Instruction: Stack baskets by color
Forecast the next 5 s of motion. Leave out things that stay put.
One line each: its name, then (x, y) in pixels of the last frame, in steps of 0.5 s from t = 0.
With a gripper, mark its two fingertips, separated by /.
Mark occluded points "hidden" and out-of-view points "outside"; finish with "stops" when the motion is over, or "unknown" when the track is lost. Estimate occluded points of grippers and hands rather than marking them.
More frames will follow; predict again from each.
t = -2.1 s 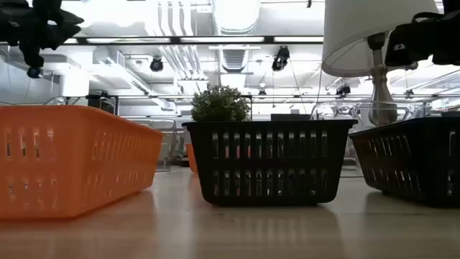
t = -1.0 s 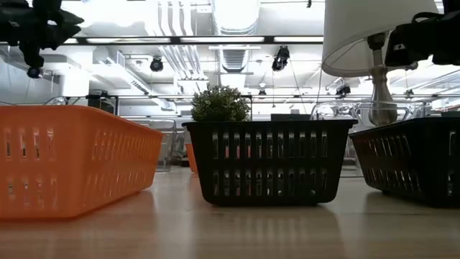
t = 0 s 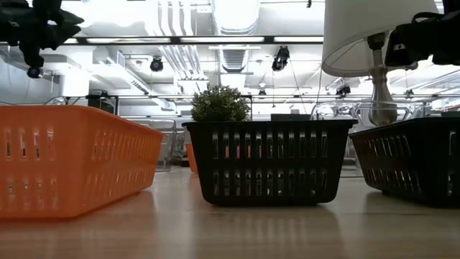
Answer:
robot's left gripper: (83, 26)/(86, 20) (83, 26)/(86, 20) (83, 26)/(86, 20) (83, 26)/(86, 20) outside outside outside outside outside outside (212, 6)/outside
robot's right gripper: (397, 48)/(397, 48) (391, 50)/(391, 50) (391, 47)/(391, 47) (391, 47)/(391, 47) (374, 47)/(374, 47) (361, 17)/(361, 17) (331, 2)/(331, 2) outside (293, 16)/(293, 16) (299, 26)/(299, 26) (313, 26)/(313, 27)

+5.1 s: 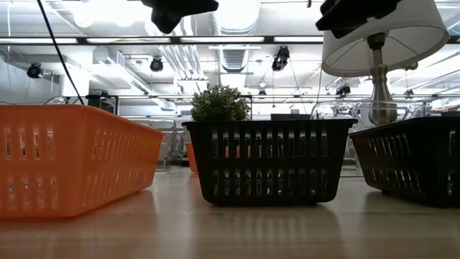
black slotted basket: hidden hidden hidden hidden hidden hidden hidden hidden hidden (451, 77) (425, 37)
robot's left gripper: (213, 3)/outside outside (208, 2)/outside (208, 1)/outside (208, 1)/outside (208, 1)/outside (208, 1)/outside (208, 1)/outside (209, 4)/outside (209, 4)/outside (207, 10)/(206, 5)
robot's right gripper: (321, 23)/(319, 25) (394, 14)/(373, 32) outside outside outside outside outside outside outside outside outside

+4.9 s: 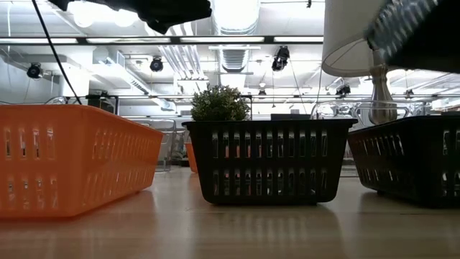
black slotted basket: (427, 32) (418, 54) (412, 68) (410, 72) (420, 150) stops
robot's left gripper: (207, 10)/(206, 6) outside outside outside outside outside outside outside outside outside outside

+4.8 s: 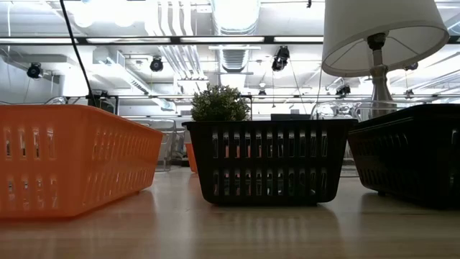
clear plastic basket: (18, 140) (18, 140) (18, 140) (18, 140) (18, 140) (18, 134) (13, 108) (17, 86) (53, 67) (89, 50) (110, 51)
robot's left gripper: outside outside outside outside outside outside outside outside (49, 33)/(49, 33) (130, 25)/(130, 25) (152, 43)/(152, 43)

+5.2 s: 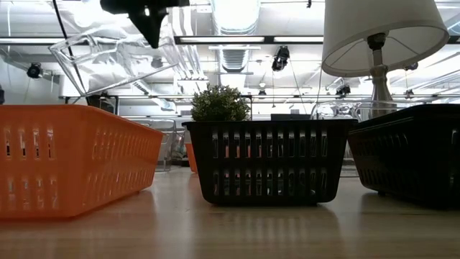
clear plastic basket: (115, 56) (109, 73) (127, 88) (132, 92) (129, 94) (127, 100) (127, 107) stops
robot's left gripper: (152, 48)/(152, 48) (152, 65)/(152, 65) (170, 82)/(170, 82) (171, 87)/(171, 87) (168, 90)/(168, 90) (168, 99)/(168, 99) (167, 105)/(167, 105) (170, 105)/(170, 105) stops

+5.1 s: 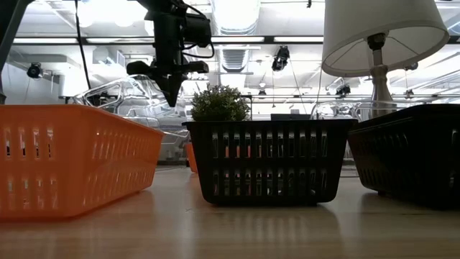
clear plastic basket: (129, 110) (126, 115) (127, 126) (129, 132) stops
robot's left gripper: (171, 105)/(171, 105) (165, 114)/(165, 114) (166, 116)/(173, 116) (177, 47)/(184, 42) outside outside outside outside (206, 15)/(209, 12) (254, 90)/(258, 89) (260, 129)/(267, 129)
robot's right gripper: outside outside outside outside outside outside outside (281, 44)/(281, 44) (288, 43)/(288, 43) (300, 35)/(300, 35) (310, 42)/(310, 42)

